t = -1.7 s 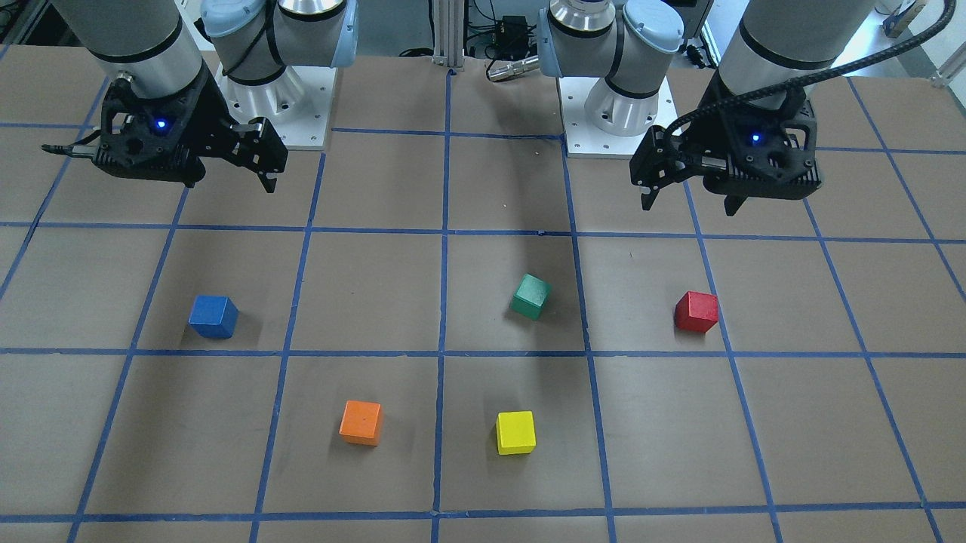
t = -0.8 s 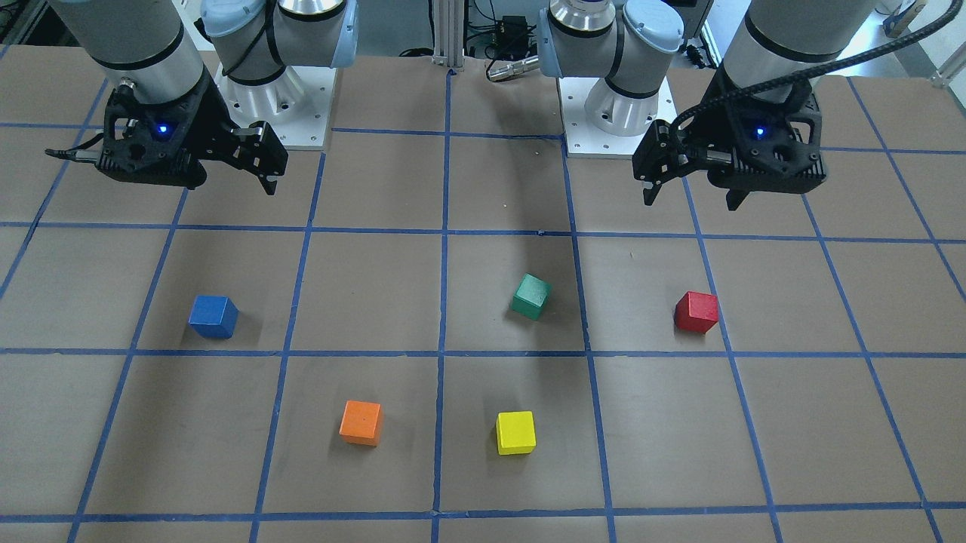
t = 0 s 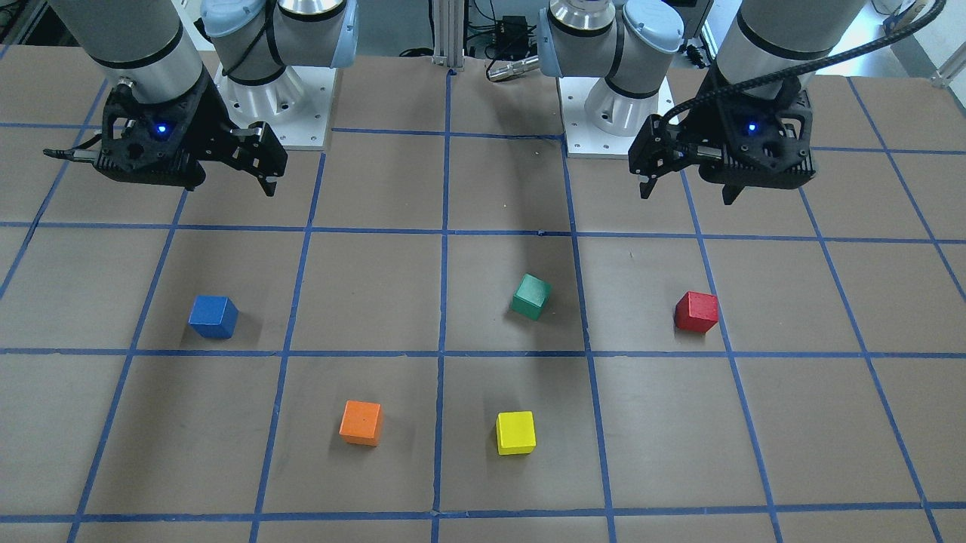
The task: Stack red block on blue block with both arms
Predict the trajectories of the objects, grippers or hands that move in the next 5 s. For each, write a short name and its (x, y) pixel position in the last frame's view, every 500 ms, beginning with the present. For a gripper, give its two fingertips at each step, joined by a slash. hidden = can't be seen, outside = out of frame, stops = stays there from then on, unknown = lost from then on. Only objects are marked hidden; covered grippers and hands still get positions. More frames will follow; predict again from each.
red block: (696, 312) (696, 312) (696, 312) (696, 312) (696, 312) (696, 312) (697, 315) (677, 320) (602, 325) (489, 330) (468, 342)
robot's left gripper: (721, 199)/(646, 194) (725, 211)/(652, 206) (759, 251)/(696, 247) (729, 284)/(675, 277) (727, 299)/(676, 289) (724, 311)/(674, 300) (714, 318)/(678, 313) (710, 322)/(679, 319) (619, 329)/(585, 325) (506, 332)/(473, 328) (460, 350)/(428, 348)
robot's right gripper: (270, 191)/(198, 186) (270, 191)/(198, 186) (270, 190)/(198, 184) (271, 185)/(199, 180) (271, 185)/(199, 180) (270, 185)/(199, 180) (271, 186)/(199, 180) (265, 188)/(192, 182) (255, 188)/(181, 180) (247, 189)/(173, 180) (246, 189)/(172, 180)

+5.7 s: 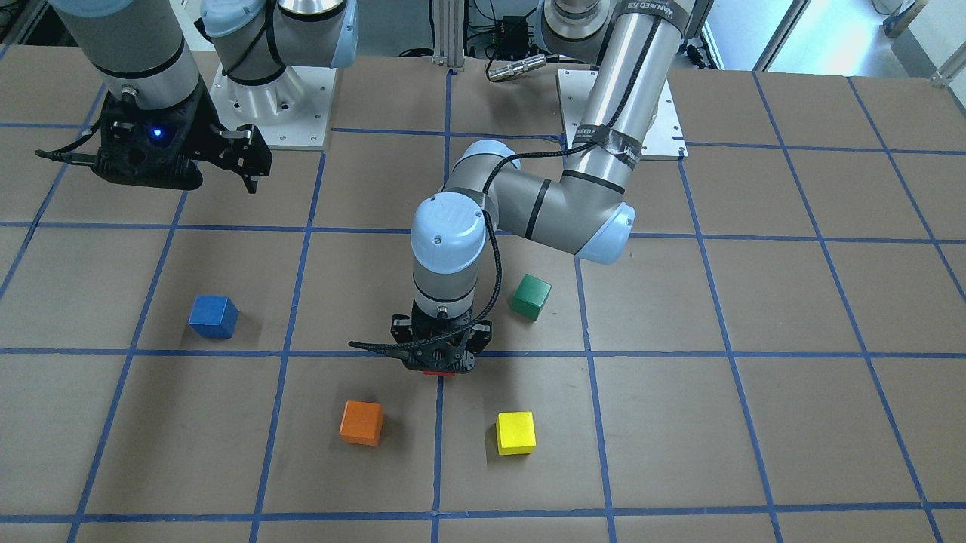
red block: (438, 359) (438, 361) (438, 362) (438, 362) (438, 362) (438, 362) (438, 362) (438, 362) (435, 362) (420, 362) (405, 362)
robot's left gripper: (457, 360)/(424, 358) (487, 349)/(429, 347) (588, 313)/(521, 309) (713, 230)/(636, 219) (724, 220)/(645, 208) (720, 214)/(642, 203) (714, 214)/(638, 203) (716, 213)/(639, 203) (716, 222)/(640, 211) (726, 225)/(648, 215) (725, 224)/(647, 214)
robot's right gripper: (252, 188)/(178, 182) (255, 192)/(181, 186) (268, 220)/(196, 216) (345, 283)/(276, 290) (423, 306)/(362, 321) (456, 313)/(401, 332) (465, 337)/(412, 356) (465, 342)/(412, 361) (463, 344)/(413, 362) (454, 350)/(421, 361) (432, 351)/(398, 361)

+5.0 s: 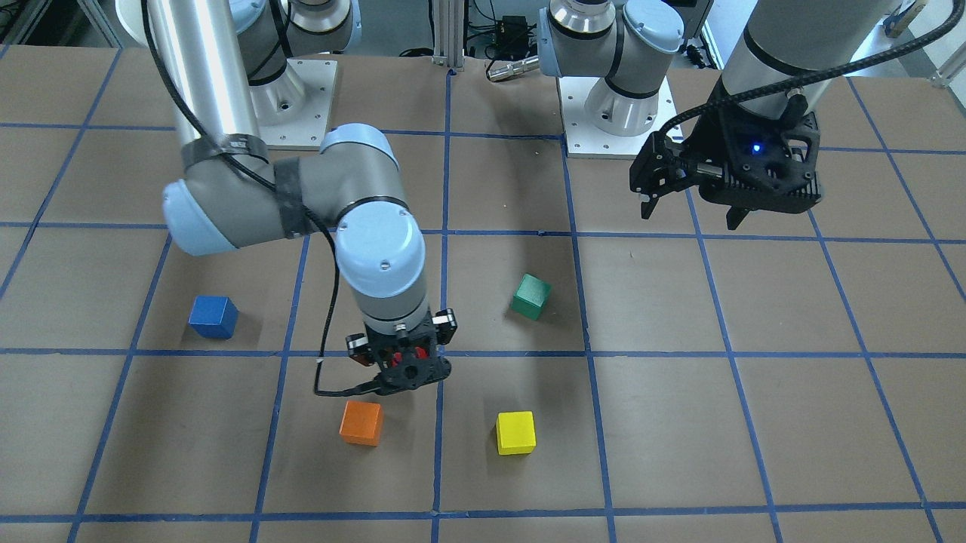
red block: (405, 362) (298, 337) (191, 312) (173, 305) (182, 304) (191, 303) (195, 303) stops
robot's right gripper: (427, 351)/(394, 360) (291, 323)/(250, 325) (199, 299)/(158, 300) (184, 298)/(145, 299) (201, 300)/(165, 300) (208, 298)/(172, 298) (212, 295)/(177, 296) (214, 295)/(178, 295) (222, 291)/(163, 292) (193, 268)/(125, 269) (210, 222)/(131, 229)

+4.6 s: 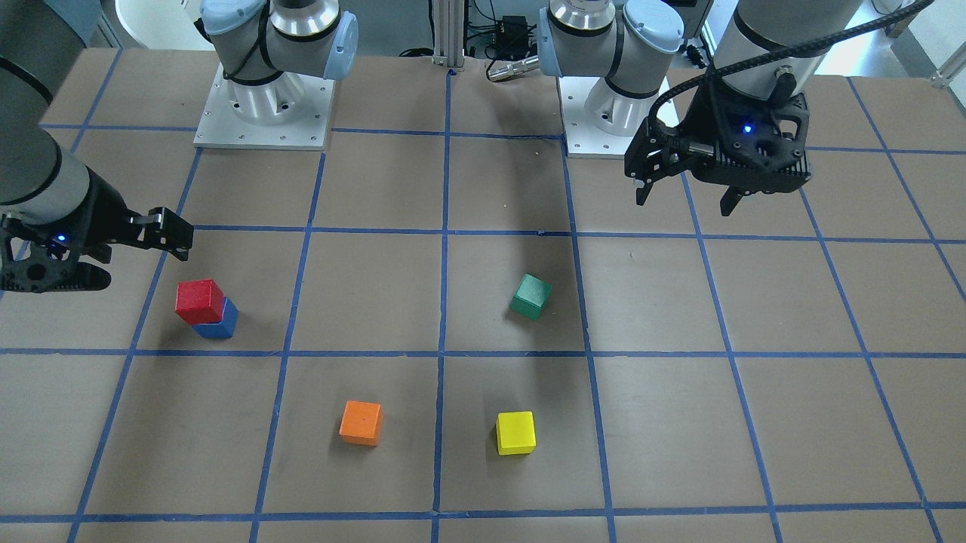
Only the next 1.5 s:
robot's right gripper: (187, 257)/(115, 259) (222, 217)/(144, 226) (253, 208)/(175, 212) (264, 204)/(188, 202)

